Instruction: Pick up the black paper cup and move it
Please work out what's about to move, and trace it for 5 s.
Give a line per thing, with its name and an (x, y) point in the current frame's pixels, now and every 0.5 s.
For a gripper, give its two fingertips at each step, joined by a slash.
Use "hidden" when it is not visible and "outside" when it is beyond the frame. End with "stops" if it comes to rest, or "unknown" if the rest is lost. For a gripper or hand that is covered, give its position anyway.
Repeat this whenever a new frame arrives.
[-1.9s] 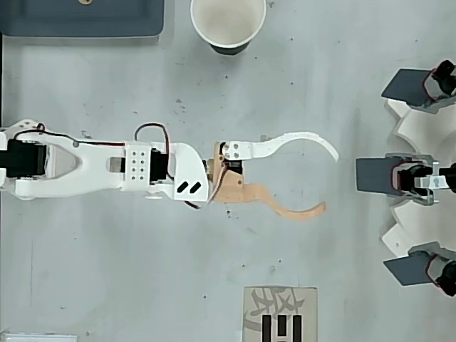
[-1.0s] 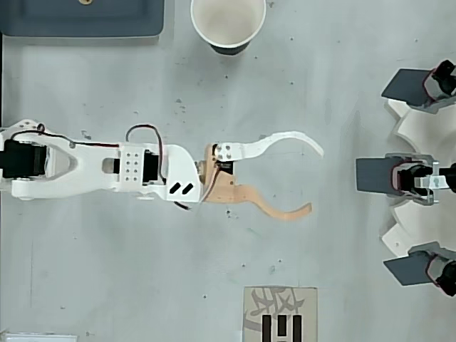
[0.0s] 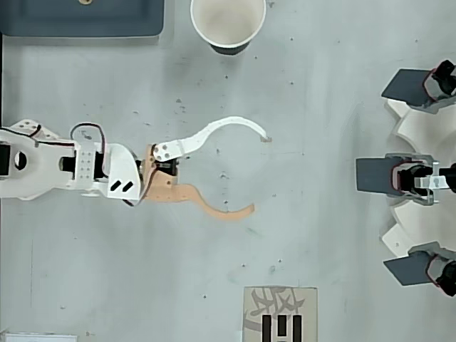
gripper: (237, 181)/(239, 151) (212, 168)/(212, 127) (199, 114)/(182, 57) (197, 89)/(173, 31) (216, 61)/(188, 5) (236, 41)/outside (240, 31)/outside (239, 25)/outside (239, 22)/outside (242, 18)/outside (242, 16)/outside

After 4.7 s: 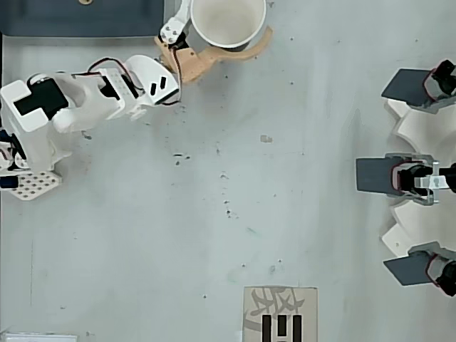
black paper cup with white interior: (228, 16) (232, 15) (237, 15) (225, 32) (213, 48) (202, 71) (203, 97) (210, 135) (229, 161) (261, 168) (283, 174)
gripper: (242, 17)/outside (242, 17)/(233, 2) (241, 15)/(235, 5) (230, 33)/(223, 23) (218, 54)/(212, 43) (207, 74)/(202, 62) (208, 99)/(203, 86) (217, 138)/(214, 122) (234, 165)/(234, 148) (264, 172)/(265, 155) (293, 180)/(294, 163)

